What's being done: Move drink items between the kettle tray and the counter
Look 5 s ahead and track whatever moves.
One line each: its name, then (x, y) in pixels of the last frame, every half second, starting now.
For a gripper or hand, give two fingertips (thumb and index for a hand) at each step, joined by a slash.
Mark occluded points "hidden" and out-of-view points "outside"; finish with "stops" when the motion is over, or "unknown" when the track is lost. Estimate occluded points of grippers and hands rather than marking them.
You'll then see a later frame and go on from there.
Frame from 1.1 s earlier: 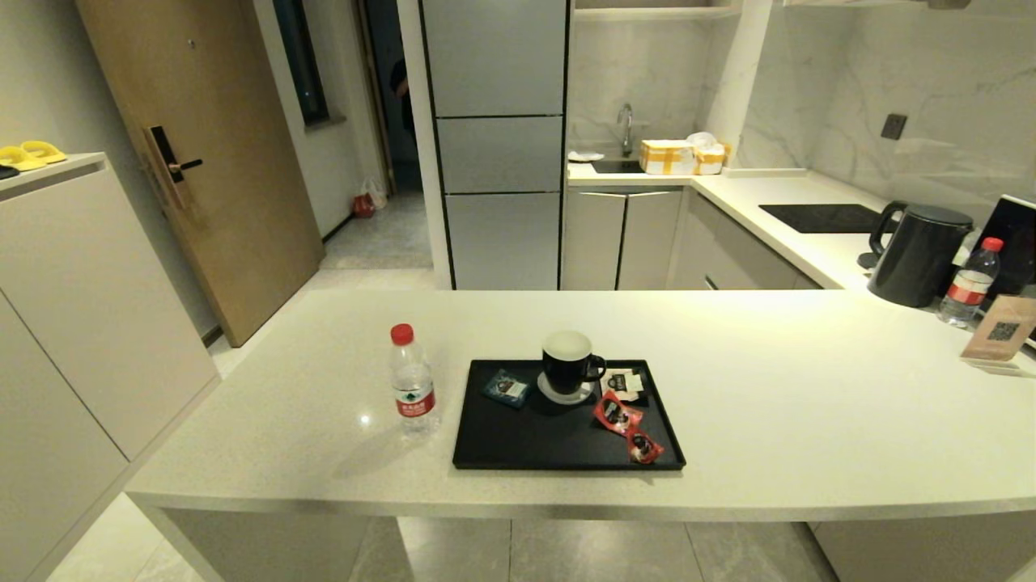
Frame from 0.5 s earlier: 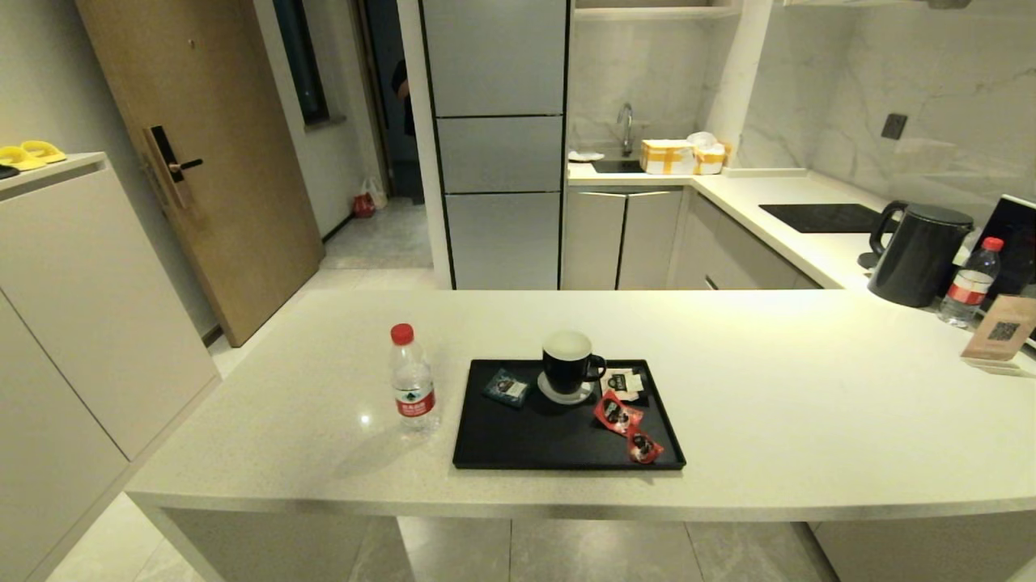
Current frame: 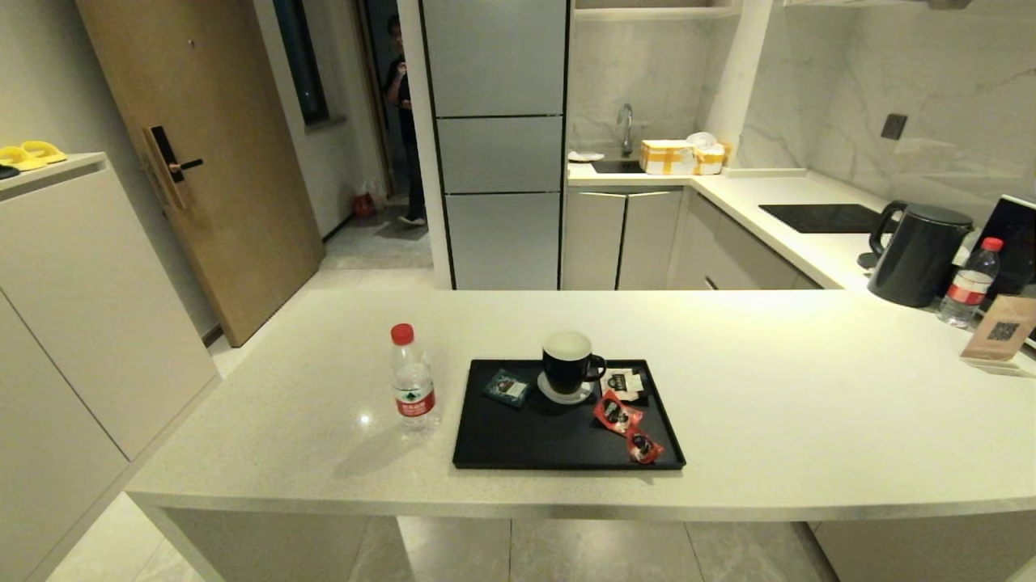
clear water bottle with red cap: (413, 383) (413, 383) (413, 383) (413, 383) (413, 383) (413, 383) (413, 383) (411, 382) (424, 370) (447, 366) (464, 378)
human hand on the left: (400, 63)/(398, 60) (370, 61)/(367, 58) (336, 60)/(332, 57) (284, 58)/(278, 54) (221, 54)/(213, 50) outside outside outside outside outside outside
human hand on the right: outside (365, 105)/(358, 109) (335, 115)/(327, 120) (280, 128)/(269, 134) (203, 143)/(190, 149) (90, 188)/(76, 198) (15, 222)/(0, 234) outside outside outside outside
robot's left gripper: outside (185, 450)/(188, 450) (309, 421)/(311, 421) (359, 430)/(362, 431) (355, 410)/(392, 415) (376, 399)/(428, 408) (384, 384)/(442, 394) (394, 381)/(432, 388) (407, 378)/(437, 384) (448, 368)/(478, 375) (468, 388)/(497, 397)

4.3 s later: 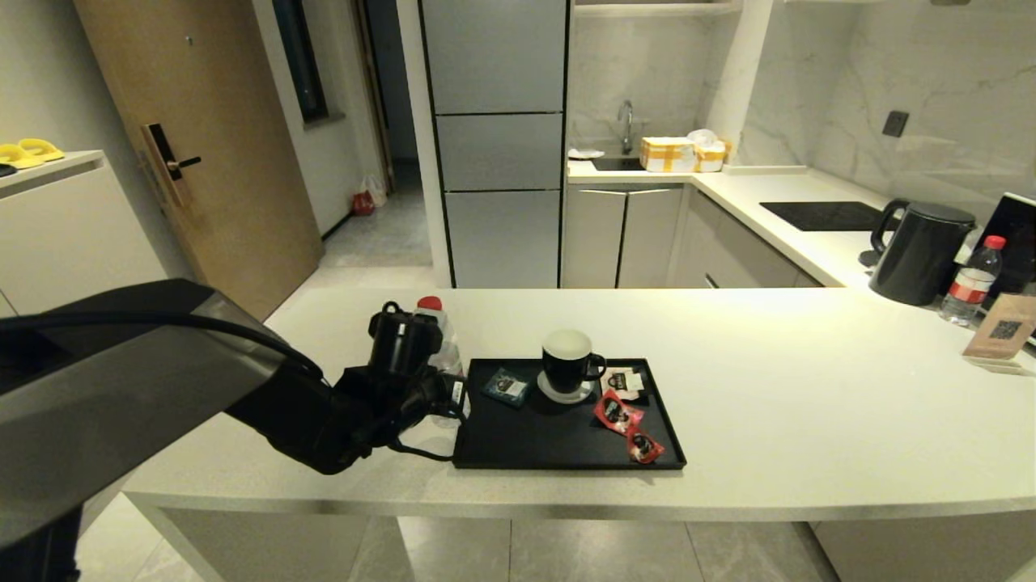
clear water bottle with red cap: (439, 360) (456, 373) (473, 385) (484, 393) stops
robot's left gripper: (432, 366)/(462, 373) (459, 377)/(489, 385) (472, 394)/(502, 403) (462, 394)/(511, 410) (446, 395)/(506, 415) (356, 368)/(413, 380) (69, 431)/(75, 430) outside outside outside outside

